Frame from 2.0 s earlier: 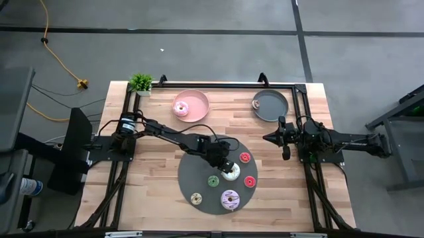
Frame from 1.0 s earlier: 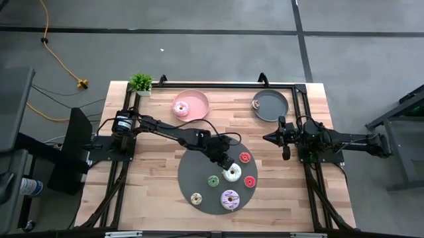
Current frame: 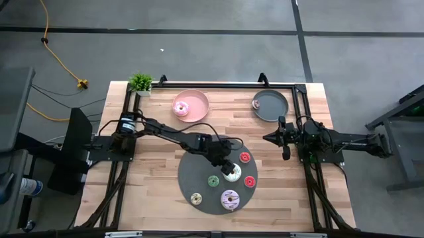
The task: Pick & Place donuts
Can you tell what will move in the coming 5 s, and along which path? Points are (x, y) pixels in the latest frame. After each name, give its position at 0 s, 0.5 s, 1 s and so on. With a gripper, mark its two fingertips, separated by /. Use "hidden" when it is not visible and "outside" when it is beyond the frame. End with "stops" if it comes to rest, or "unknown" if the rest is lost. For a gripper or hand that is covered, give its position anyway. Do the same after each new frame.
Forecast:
white sprinkled donut: (232, 173) (232, 173) (232, 173) (234, 174) (235, 176) (236, 176) (236, 176) (236, 176) (236, 172) (229, 150) (213, 117)
robot's left gripper: (226, 164)/(232, 170) (226, 165)/(232, 171) (226, 165)/(232, 171) (227, 169)/(232, 175) (228, 172)/(233, 178) (228, 173)/(234, 178) (229, 173)/(233, 177) (230, 174)/(231, 175) (232, 173)/(232, 173) (229, 148)/(229, 148) (209, 120)/(209, 120)

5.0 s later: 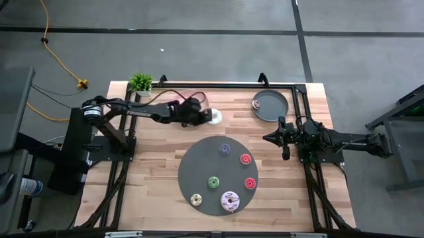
white sprinkled donut: (213, 117) (205, 112) (198, 106) (196, 106) (196, 109) stops
robot's left gripper: (209, 120)/(209, 120) (201, 108)/(201, 108) (194, 108)/(195, 108) (193, 110)/(194, 110) (192, 112)/(195, 111) (193, 112)/(199, 110) (192, 114)/(201, 111) (192, 114)/(201, 110) (184, 113)/(193, 111) (184, 126)/(193, 129) (185, 148)/(192, 154)

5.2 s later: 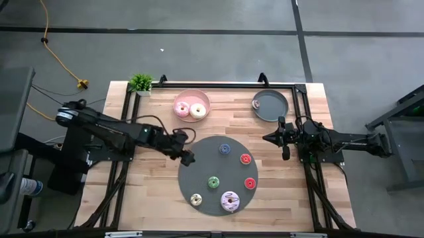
robot's left gripper: (187, 154)/(194, 159) (206, 177)/(215, 180) (214, 195)/(223, 198) (219, 201)/(229, 204) (218, 200)/(228, 203) (220, 196)/(230, 200) (221, 197)/(231, 200) stops

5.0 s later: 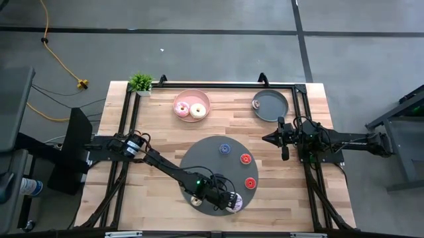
purple drizzled donut: (233, 202) (234, 202) (240, 191) (231, 156) (215, 124) (199, 105) (193, 100) stops
robot's left gripper: (224, 198)/(230, 201) (226, 199)/(230, 200) (235, 193)/(240, 194) (225, 159)/(230, 160) (204, 119)/(208, 119) (189, 105)/(194, 105) (184, 95)/(188, 95) (184, 97)/(188, 97) (183, 96)/(187, 95) stops

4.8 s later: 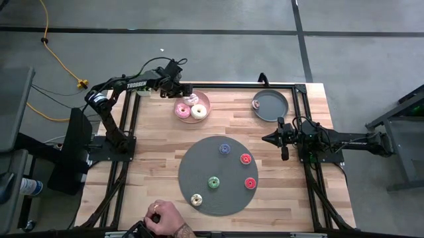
robot's left gripper: (182, 96)/(189, 95) (180, 89)/(188, 88) (180, 96)/(187, 99) (189, 126)/(194, 131) (189, 129)/(191, 133) (176, 133)/(176, 133) (166, 136)/(166, 136) (164, 136)/(164, 136) (168, 140)/(168, 140) (168, 135)/(168, 135) (167, 131)/(167, 131)

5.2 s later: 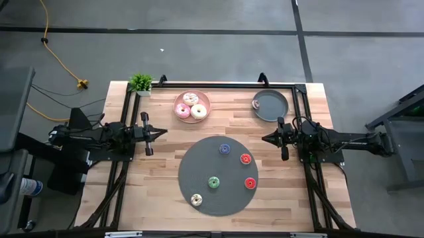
robot's right gripper: (262, 139)/(262, 139) (262, 139)/(262, 139) (262, 139)/(262, 139) (269, 138)/(269, 138) (268, 147)/(270, 146) (258, 148)/(264, 146) (251, 153)/(256, 152) (251, 158)/(256, 157) (245, 159)/(250, 157) stops

